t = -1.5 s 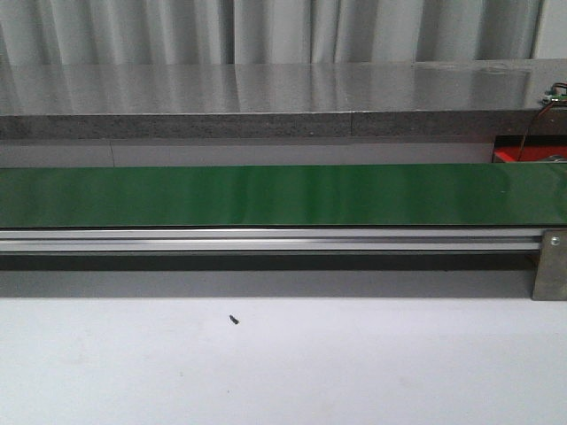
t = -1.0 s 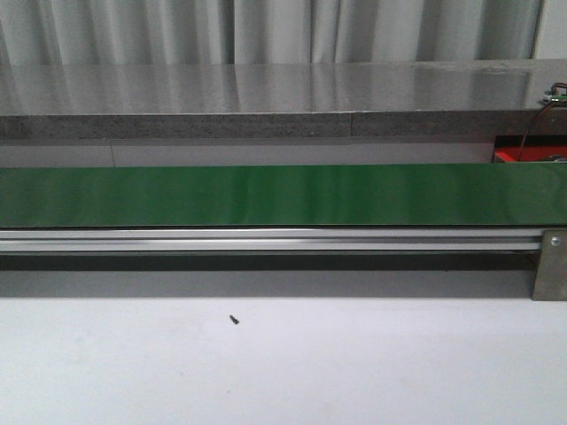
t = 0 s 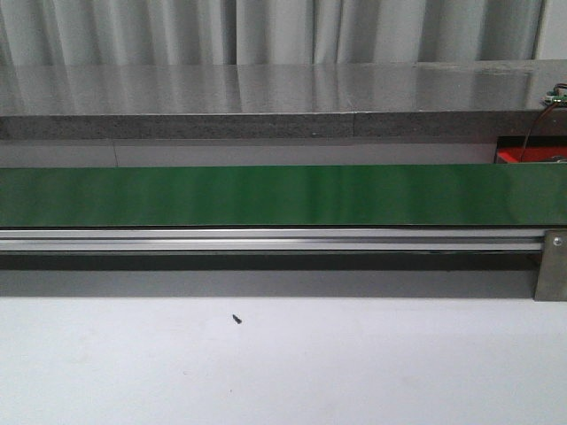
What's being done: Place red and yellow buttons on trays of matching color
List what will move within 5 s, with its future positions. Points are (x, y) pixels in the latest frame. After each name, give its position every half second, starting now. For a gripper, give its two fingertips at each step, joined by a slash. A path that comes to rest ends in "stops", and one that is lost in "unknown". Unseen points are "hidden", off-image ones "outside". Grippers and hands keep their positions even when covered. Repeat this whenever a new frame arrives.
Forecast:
yellow push button: hidden hidden hidden hidden (2, 175) (16, 160) (49, 160) (85, 160) (123, 160) (161, 159) (199, 159)

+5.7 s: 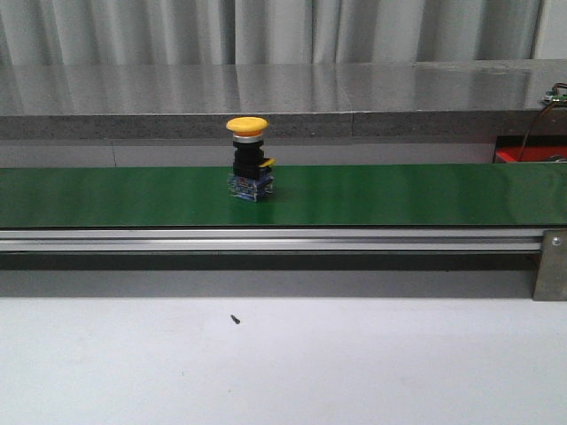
yellow push button: (250, 159) (289, 158) (327, 158) (366, 158) (404, 158) hidden hidden hidden hidden hidden hidden
yellow push button: hidden hidden hidden hidden (20, 162) (48, 162) (84, 162) (122, 162) (162, 162) (201, 161) (240, 161)
robot's right gripper: outside outside outside outside (425, 102)/(477, 106) (422, 152)/(448, 147) (514, 96)/(543, 96) outside outside stops

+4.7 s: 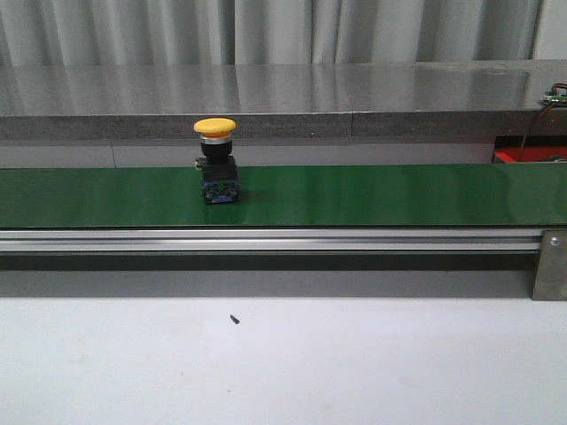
yellow push button: (217, 161) (256, 161) (294, 160) (331, 159) (365, 159) (390, 159) hidden hidden hidden hidden hidden
robot's right gripper: outside outside (559, 132)/outside (437, 154)/(479, 143) (388, 148)/(430, 144) (389, 156)/(411, 154) (451, 117)/(476, 117) outside outside outside outside

